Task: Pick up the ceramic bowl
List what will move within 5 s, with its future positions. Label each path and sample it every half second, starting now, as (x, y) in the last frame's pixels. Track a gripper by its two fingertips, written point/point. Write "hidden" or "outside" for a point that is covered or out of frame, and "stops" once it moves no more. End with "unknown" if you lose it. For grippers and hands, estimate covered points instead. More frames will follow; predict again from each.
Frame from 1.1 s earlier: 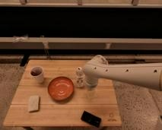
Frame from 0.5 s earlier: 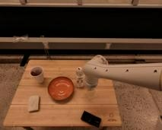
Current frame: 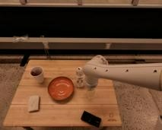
orange ceramic bowl: (61, 89) (61, 89) (61, 89) (61, 89) (61, 89) (61, 89) (61, 89) (61, 88) (60, 87) (59, 87) (58, 86)
robot's right gripper: (88, 99)/(82, 82) (88, 99)/(82, 82) (88, 99)/(82, 82) (88, 98)/(82, 82) (80, 102)/(71, 86) (73, 104)/(63, 90) (70, 103)/(61, 91) (66, 98)/(63, 94) (65, 96)/(64, 95) (64, 94)/(63, 93) (64, 93)/(63, 92)

